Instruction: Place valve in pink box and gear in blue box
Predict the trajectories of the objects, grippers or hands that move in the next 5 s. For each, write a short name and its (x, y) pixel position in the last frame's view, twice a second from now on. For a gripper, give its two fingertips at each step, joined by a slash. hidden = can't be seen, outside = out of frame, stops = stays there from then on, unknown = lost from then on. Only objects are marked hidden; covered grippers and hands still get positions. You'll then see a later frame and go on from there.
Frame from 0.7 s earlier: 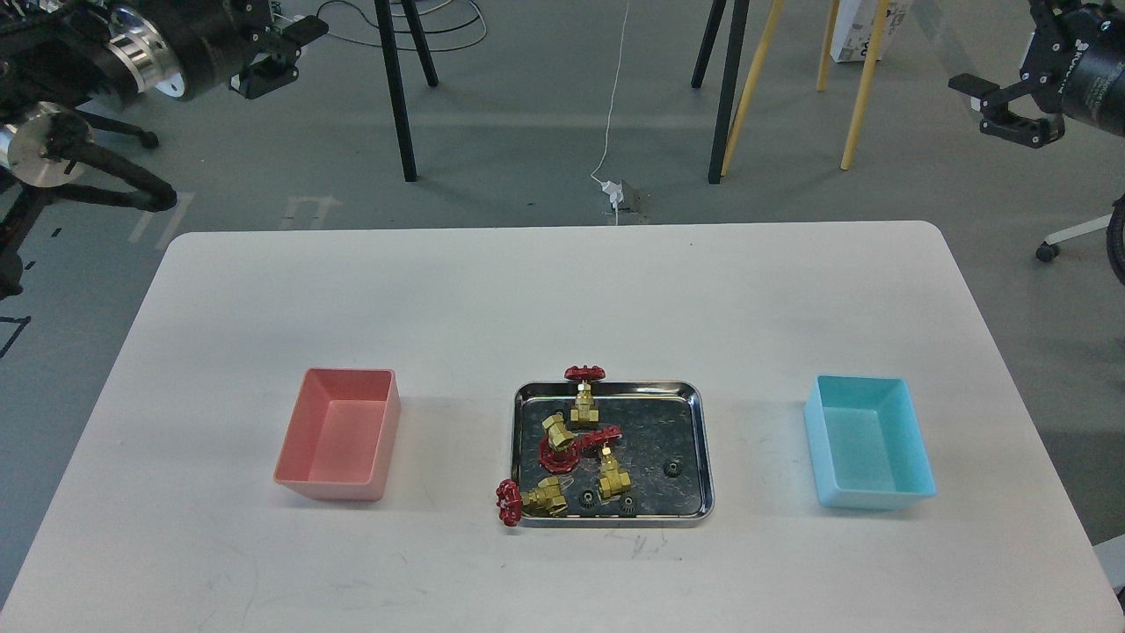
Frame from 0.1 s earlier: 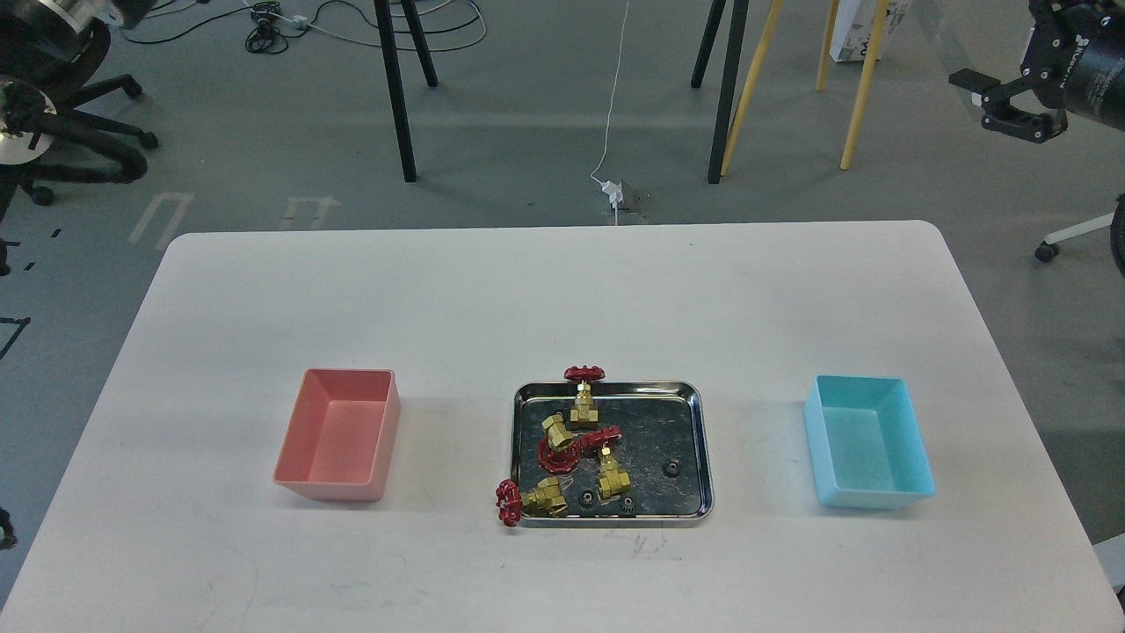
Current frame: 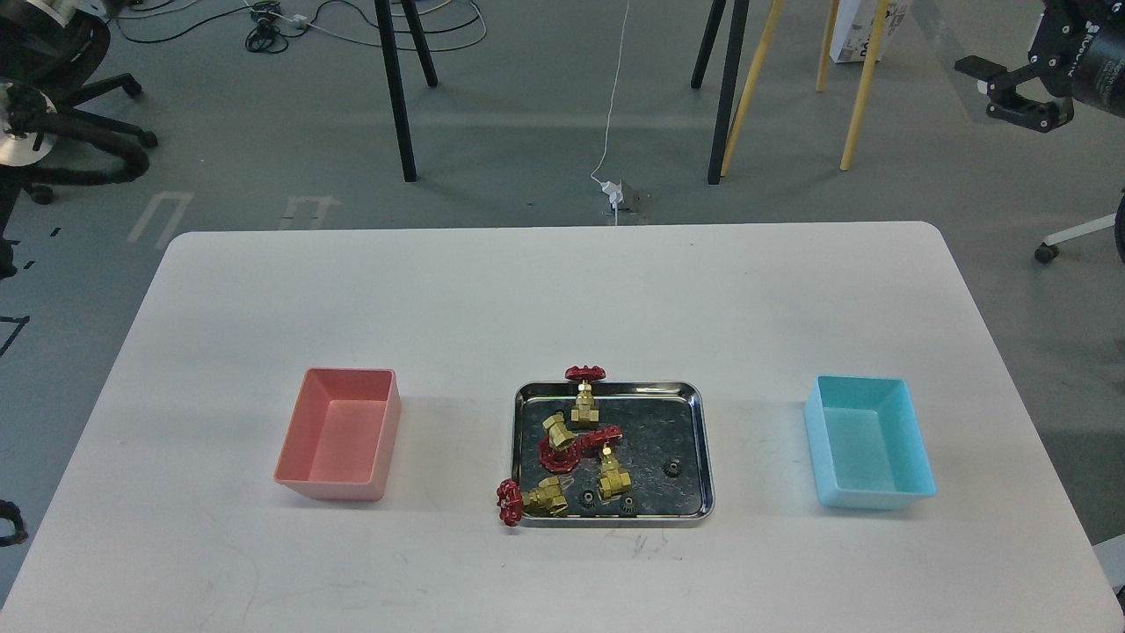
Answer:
brass valve with red handwheel: (559, 445) (559, 445) (559, 445) (559, 445) (559, 445) (559, 445) (551, 418) (492, 385) (351, 346) (331, 391) (348, 444)
robot's left gripper: outside outside (571, 268)/(522, 224) (577, 401)/(532, 346) (598, 456)/(557, 403) (595, 438)/(566, 403) (585, 429)/(573, 414) (511, 307)/(496, 295) (362, 318)/(345, 308) (337, 367)/(314, 355) (333, 351)/(278, 342)
robot's right gripper: outside/(959, 52) outside/(976, 10) outside outside outside outside outside outside outside outside outside

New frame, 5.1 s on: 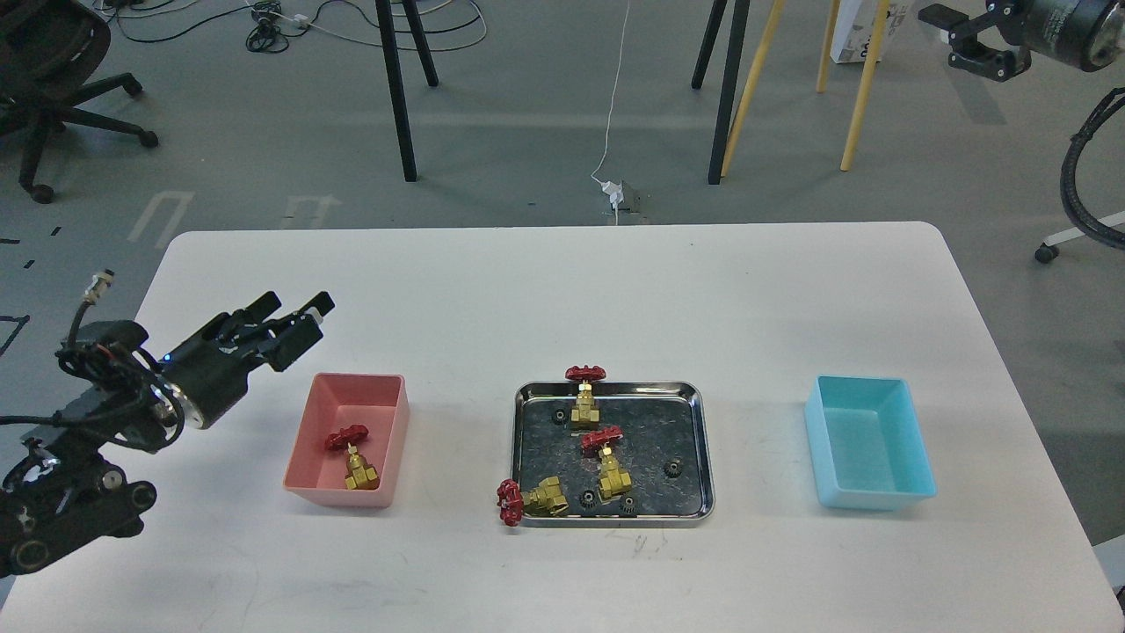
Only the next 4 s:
small black gear: (673, 468) (673, 468) (673, 468) hidden hidden hidden (763, 348) (828, 394) (873, 464)
robot's left gripper: (318, 305)/(265, 307) outside outside outside outside outside outside outside outside
robot's right gripper: outside/(919, 6) (690, 151)/(744, 173) (639, 463)/(679, 414) (646, 510)/(677, 459) (656, 507)/(674, 471) (659, 482)/(665, 471) (649, 406)/(652, 403) (846, 388)/(851, 386) (860, 464)/(913, 450)

